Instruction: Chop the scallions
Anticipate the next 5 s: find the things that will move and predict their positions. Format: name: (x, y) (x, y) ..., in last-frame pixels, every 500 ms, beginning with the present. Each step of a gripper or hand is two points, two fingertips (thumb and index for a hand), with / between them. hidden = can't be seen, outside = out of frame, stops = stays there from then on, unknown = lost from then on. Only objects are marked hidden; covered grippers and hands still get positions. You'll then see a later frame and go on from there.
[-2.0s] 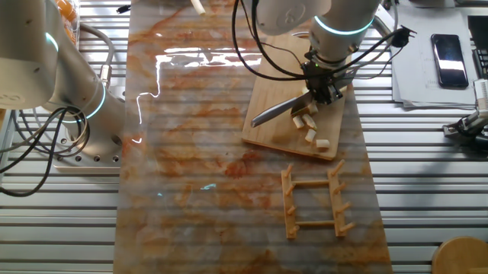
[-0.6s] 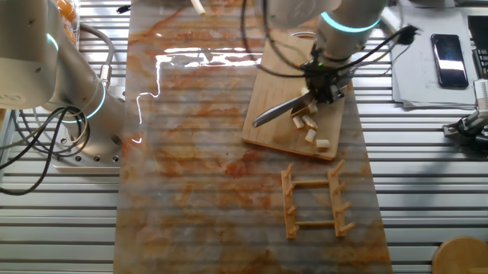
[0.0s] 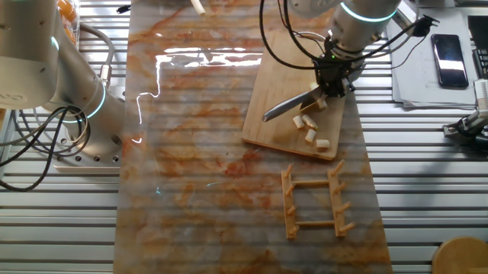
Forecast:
steel cleaver: (319, 92) (310, 97) (302, 102) (297, 105) (313, 95) (310, 95) (307, 94) (304, 86) (304, 80) stops
long white scallion piece: (316, 91) (308, 94) (299, 98) (296, 99) (306, 93) stops
short white scallion piece: (322, 104) (314, 107) (307, 110) (303, 111) (315, 107) stops
gripper: (323, 96)/(323, 97) (311, 102)/(311, 103) (301, 106)/(301, 107) (301, 107)/(301, 107) (318, 99)/(318, 99) (320, 97)/(320, 97) (314, 100)/(314, 100) (309, 87)/(309, 88) stops

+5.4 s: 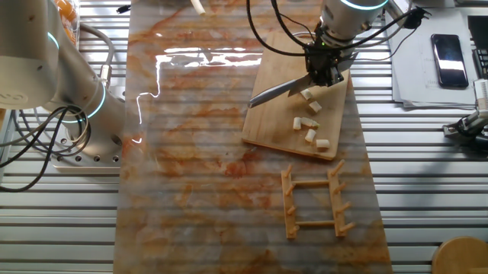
steel cleaver: (309, 81) (309, 81) (308, 82) (306, 83) (307, 84) (309, 86) (312, 89) (316, 92) (320, 95) (323, 98) (327, 101)
long white scallion piece: (305, 92) (305, 92) (305, 92) (304, 93) (305, 93) (306, 95) (309, 97) (312, 99) (314, 102) (317, 104) (320, 106)
short white scallion piece: (315, 107) (315, 107) (315, 107) (315, 107) (315, 107) (316, 107) (318, 109) (321, 111) (323, 112) (326, 114) (328, 116)
ragged scallion piece: (310, 123) (310, 123) (310, 123) (310, 123) (310, 123) (311, 123) (315, 125) (319, 126) (322, 128) (326, 130) (330, 131)
gripper: (311, 84)/(311, 85) (311, 85)/(312, 85) (310, 85)/(310, 85) (309, 86)/(309, 86) (310, 88)/(310, 88) (309, 88)/(310, 89) (304, 92)/(304, 93) (298, 92)/(298, 93) (301, 88)/(301, 89) (297, 89)/(297, 89) (296, 91)/(296, 91)

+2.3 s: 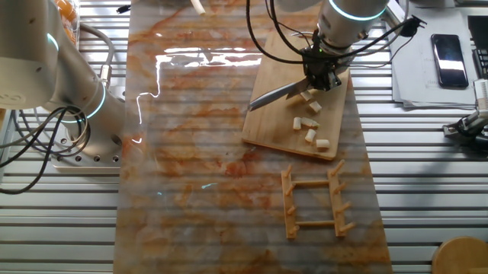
steel cleaver: (307, 84) (311, 88) (315, 91) (318, 94) (322, 97) (326, 100) (329, 103) (333, 106) (337, 109) (340, 112) (344, 115)
long white scallion piece: (305, 94) (308, 96) (311, 98) (313, 101) (316, 103) (319, 105) (322, 108) (324, 110) (327, 112) (330, 115) (333, 117)
short white scallion piece: (315, 107) (317, 108) (320, 110) (322, 112) (325, 114) (327, 115) (330, 117) (332, 119) (335, 121) (337, 122) (340, 124)
ragged scallion piece: (310, 123) (313, 124) (317, 126) (321, 127) (325, 129) (328, 130) (332, 132) (336, 134) (340, 135) (343, 137) (347, 138)
gripper: (310, 88)/(310, 88) (307, 91)/(307, 91) (301, 92)/(301, 92) (300, 91)/(300, 91) (298, 88)/(298, 88) (295, 90)/(295, 90) (299, 92)/(300, 93) (310, 98)/(311, 98) (327, 107)/(327, 108) (349, 123)/(349, 123) (368, 139)/(368, 139)

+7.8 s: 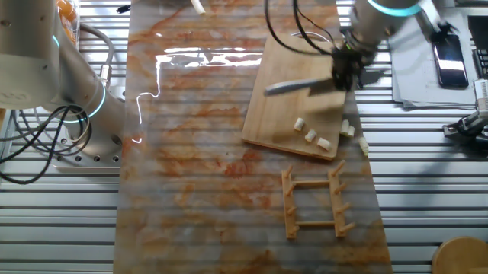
steel cleaver: (329, 84) (310, 56) (310, 56) (310, 54) (306, 52) (303, 46) (301, 43) stops
long white scallion piece: (345, 127) (345, 127) (345, 127) (345, 127) (345, 127) (345, 127) hidden hidden (330, 94) stops
human hand: outside outside outside outside (404, 159)/(385, 149) (355, 145)/(340, 137) (345, 145)/(334, 138) (347, 149)/(335, 142) (349, 153)/(337, 147) (356, 163)/(342, 154) (358, 148)/(343, 136)
gripper: (334, 89)/(334, 90) (314, 63)/(314, 63) (313, 63)/(313, 63) (313, 61)/(314, 61) (310, 57)/(310, 57) (305, 52)/(305, 52) stops

